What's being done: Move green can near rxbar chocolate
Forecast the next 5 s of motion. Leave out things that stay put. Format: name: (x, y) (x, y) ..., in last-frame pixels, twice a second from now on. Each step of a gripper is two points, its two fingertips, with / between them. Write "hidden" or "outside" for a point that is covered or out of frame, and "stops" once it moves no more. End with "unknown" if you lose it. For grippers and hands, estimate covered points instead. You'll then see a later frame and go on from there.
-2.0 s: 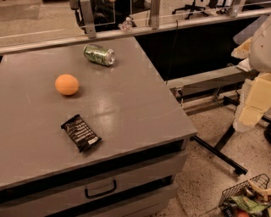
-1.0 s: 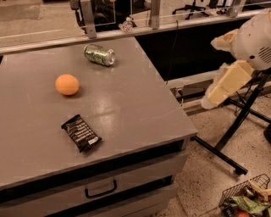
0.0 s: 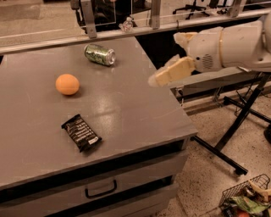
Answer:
robot gripper: (150, 82)/(174, 35) (148, 78)/(175, 34) (142, 80)/(169, 37) (134, 84)/(161, 43) (127, 85)/(154, 47) (121, 82)/(147, 47) (116, 77)/(140, 45) (110, 73)/(133, 43) (103, 71)/(123, 44) (96, 69)/(114, 44) (98, 65)/(111, 45)

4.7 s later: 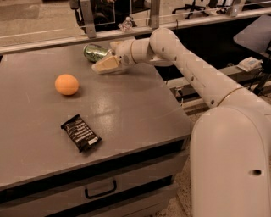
green can: (99, 55) (103, 54) (107, 53) (113, 53) (114, 59) (110, 69) (105, 77) (99, 85) (93, 94) (96, 101) (98, 105)
robot gripper: (94, 68)/(111, 44) (100, 63)/(112, 45) (106, 58)/(112, 46) (114, 59)/(121, 45) (117, 66)/(124, 50) (114, 75)/(120, 59) (110, 83)/(114, 66) (106, 91)/(107, 73) (101, 101)/(102, 81) (102, 109)/(104, 88) (103, 113)/(106, 92)

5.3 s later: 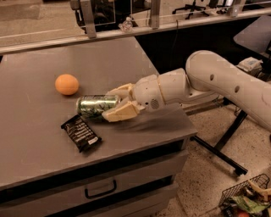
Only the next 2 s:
green can: (99, 107) (97, 110) (99, 112) (102, 113) (102, 113)
robot gripper: (103, 115)/(107, 94) (101, 120)/(104, 98) (104, 130)/(109, 92) (113, 135)/(122, 81) (129, 128)/(144, 70)

